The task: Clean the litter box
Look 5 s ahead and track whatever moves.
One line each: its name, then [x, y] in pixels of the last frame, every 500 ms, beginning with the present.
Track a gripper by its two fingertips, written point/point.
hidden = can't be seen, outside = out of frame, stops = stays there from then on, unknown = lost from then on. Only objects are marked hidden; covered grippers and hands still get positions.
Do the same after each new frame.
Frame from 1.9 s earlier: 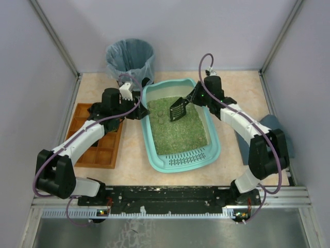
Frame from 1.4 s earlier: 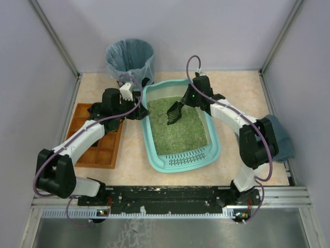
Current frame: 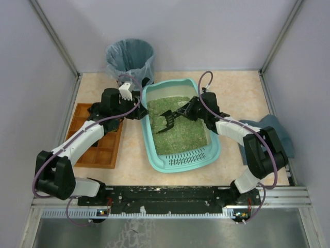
black slotted litter scoop: [172, 118] [181, 114] [187, 112] [189, 112] [189, 113] [186, 114] [185, 112] [185, 109] [181, 92] [175, 68] [163, 50]
green litter clump: [163, 121] [172, 116] [177, 113] [178, 112] [179, 111] [178, 111] [173, 112] [175, 107] [171, 90] [164, 65] [153, 49]
robot's left gripper: [140, 110]/[148, 112] [139, 108]/[147, 110] [139, 107]/[147, 109] [139, 107]/[147, 109] [138, 108]/[148, 110] [136, 107]/[148, 110] [133, 106]/[147, 108] [120, 103]/[133, 102] [117, 103]/[130, 101] stops
robot's right gripper: [178, 111]/[179, 112] [192, 107]/[192, 108] [200, 106]/[200, 107] [202, 107]/[203, 108] [201, 105]/[202, 107] [199, 108]/[199, 110] [197, 108]/[197, 109] [198, 104]/[199, 105] [197, 87]/[197, 89] [192, 63]/[192, 65] [173, 47]/[173, 48]

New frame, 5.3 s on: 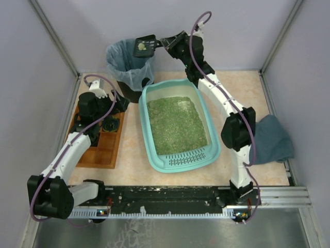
black slotted litter scoop: [151, 45] [142, 51] [138, 51] [147, 45] [174, 70] [185, 95] [180, 106] [172, 104] [163, 108] [168, 110] [173, 111]
green litter clump: [142, 47] [136, 61] hidden hidden hidden hidden hidden hidden hidden hidden hidden
green litter clump: [154, 111] [154, 111] [154, 111] [154, 111] [154, 111] [154, 111] [154, 111] [154, 111] [154, 111] [158, 112] [163, 114]
robot's left gripper: [115, 102]/[128, 100] [116, 102]/[129, 100] [116, 102]/[129, 100] [119, 103]/[131, 101] [124, 104]/[136, 104] [136, 108]/[147, 109] [140, 111]/[151, 113] [143, 113]/[153, 115] stops
robot's right gripper: [161, 41]/[162, 42] [145, 45]/[147, 45] [138, 47]/[140, 46] [150, 33]/[152, 32] [185, 67]/[187, 67] [193, 88]/[195, 89] [185, 98]/[186, 99] [177, 95]/[179, 95] [167, 102]/[168, 102] [174, 104]/[175, 105] [182, 102]/[183, 103]

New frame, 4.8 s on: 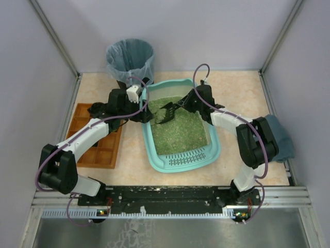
black slotted litter scoop: [171, 111] [178, 109] [190, 106] [184, 107] [185, 107] [184, 106] [180, 107] [179, 110] [180, 110] [183, 109] [186, 106]
green litter clump: [160, 113] [167, 112] [177, 109] [172, 109] [174, 111] [174, 111] [171, 113] [170, 116] [171, 115] [173, 112] [174, 111]
robot's left gripper: [143, 114]/[154, 116] [141, 112]/[152, 115] [135, 106]/[148, 109] [134, 106]/[147, 109] [131, 106]/[145, 108] [131, 106]/[144, 108] [131, 106]/[144, 108] [129, 106]/[143, 108] [128, 107]/[142, 108] [130, 107]/[143, 108] [126, 105]/[139, 106]
robot's right gripper: [178, 103]/[180, 104] [184, 103]/[185, 104] [202, 101]/[203, 102] [198, 102]/[199, 103] [199, 103]/[199, 104] [195, 102]/[195, 103] [194, 102]/[194, 103] [194, 103]/[194, 105] [197, 103]/[197, 105] stops

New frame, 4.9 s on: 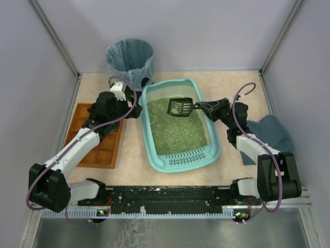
black slotted litter scoop: [186, 106] [184, 106] [180, 94] [169, 62] [156, 46] [148, 48] [139, 54] [139, 47] [158, 48] [177, 83] [183, 109]
green litter clump: [174, 111] [176, 109] [171, 98] [159, 66] [148, 51] [142, 55] hidden hidden hidden hidden hidden
robot's left gripper: [127, 106]/[141, 107] [119, 104]/[133, 103] [118, 104]/[132, 103] [118, 104]/[132, 103] [118, 104]/[132, 103] [118, 104]/[132, 103] [118, 104]/[132, 103] [118, 104]/[132, 103] [121, 105]/[135, 104] [133, 107]/[146, 108] [137, 109]/[150, 111]
robot's right gripper: [199, 103]/[200, 104] [198, 101]/[198, 102] [193, 91]/[193, 93] [183, 57]/[183, 59] [168, 39]/[169, 41] [155, 41]/[157, 41] [140, 49]/[142, 48] [140, 43]/[141, 42] [163, 42]/[166, 41] [189, 81]/[191, 81] [189, 104]/[191, 104]

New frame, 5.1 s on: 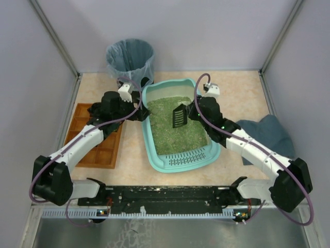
black slotted litter scoop: [183, 114] [179, 116] [174, 117] [167, 119] [170, 123] [175, 122] [181, 120] [188, 113] [190, 111] stops
green litter clump: [153, 122] [153, 122] [153, 122] [154, 123] [160, 124] [167, 121] [172, 120] [179, 112] [181, 108] [184, 108] [186, 110]
robot's right gripper: [188, 106]/[190, 107] [183, 106]/[185, 107] [178, 108]/[179, 108] [168, 113]/[170, 114] [174, 116]/[176, 117] [183, 113]/[184, 114] [189, 113]/[190, 114] [201, 107]/[202, 108] [202, 106]/[202, 107] stops

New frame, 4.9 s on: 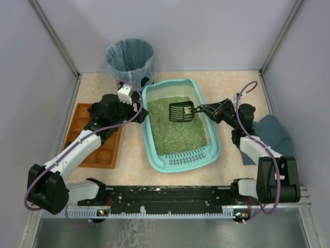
black slotted litter scoop: [188, 111] [187, 108] [188, 107] [184, 108] [178, 100] [168, 73] [156, 51] [148, 44] [144, 48] [141, 47] [151, 45]
green litter clump: [187, 111] [180, 107] [175, 110] [174, 113] [170, 107] [160, 80] [148, 58] [142, 52] hidden hidden hidden
robot's left gripper: [135, 108]/[148, 112] [135, 108]/[148, 112] [135, 109]/[148, 112] [134, 109]/[147, 112] [131, 108]/[144, 110] [119, 104]/[132, 102] stops
robot's right gripper: [202, 105]/[202, 106] [201, 102]/[201, 103] [200, 102]/[201, 103] [195, 103]/[195, 104] [195, 97]/[195, 99] [184, 68]/[185, 70] [168, 44]/[169, 45] [156, 38]/[158, 39] [148, 42]/[150, 42] [141, 43]/[143, 42] [154, 39]/[157, 39]

